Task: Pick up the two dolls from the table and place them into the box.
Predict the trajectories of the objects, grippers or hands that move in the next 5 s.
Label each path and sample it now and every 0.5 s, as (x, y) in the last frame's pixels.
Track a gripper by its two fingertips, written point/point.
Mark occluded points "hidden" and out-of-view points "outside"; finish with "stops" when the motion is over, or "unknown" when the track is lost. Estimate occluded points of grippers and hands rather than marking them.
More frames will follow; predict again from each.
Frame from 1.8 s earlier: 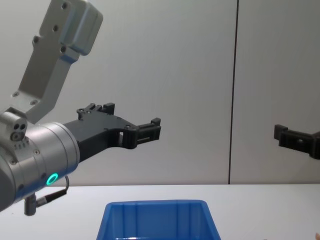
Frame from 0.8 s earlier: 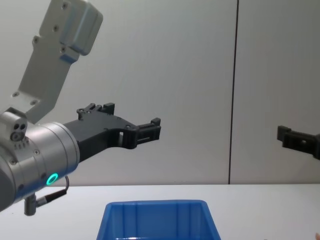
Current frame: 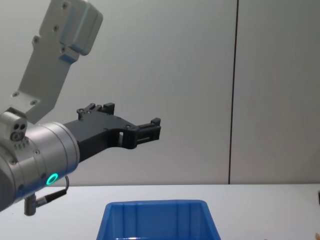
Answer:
pink toy pig: (318, 238) (318, 238) (318, 238) (318, 238) (318, 233) (301, 202) (258, 167) (208, 186) hidden hidden hidden
right gripper: (319, 199)/(319, 184) outside outside outside outside (291, 202)/(311, 195) (260, 188)/(280, 180) (211, 201)/(230, 190) (185, 226)/(212, 208) (202, 232)/(237, 211) (241, 232)/(278, 214)

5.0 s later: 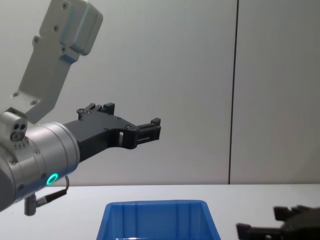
brown toy lion: hidden hidden hidden (269, 238) (252, 213) (210, 220) hidden hidden hidden hidden hidden
left gripper: (157, 127)/(110, 112) (157, 127)/(110, 112) (157, 127)/(110, 112) (157, 127)/(110, 112) (157, 127)/(110, 112) (157, 127)/(110, 112) (157, 127)/(110, 112) (146, 132)/(99, 116) (129, 140)/(80, 124) (111, 147)/(61, 132) outside
right gripper: (241, 232)/(278, 214) outside outside (271, 239)/(290, 239) (250, 220)/(270, 213) (210, 206)/(232, 192) (188, 205)/(220, 185) (200, 202)/(237, 181) (225, 197)/(261, 178) (250, 192)/(285, 175) (261, 190)/(296, 174)

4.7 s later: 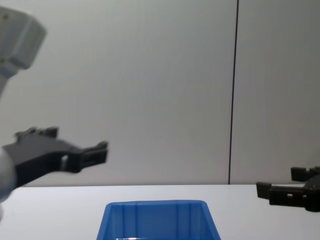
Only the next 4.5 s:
blue toy figure: hidden hidden hidden hidden hidden hidden hidden (122, 196) (153, 216) (184, 236)
left gripper: (104, 151)/(53, 135) outside outside outside outside outside outside (142, 182)/(113, 168) (163, 162)/(128, 148) (184, 143)/(143, 129)

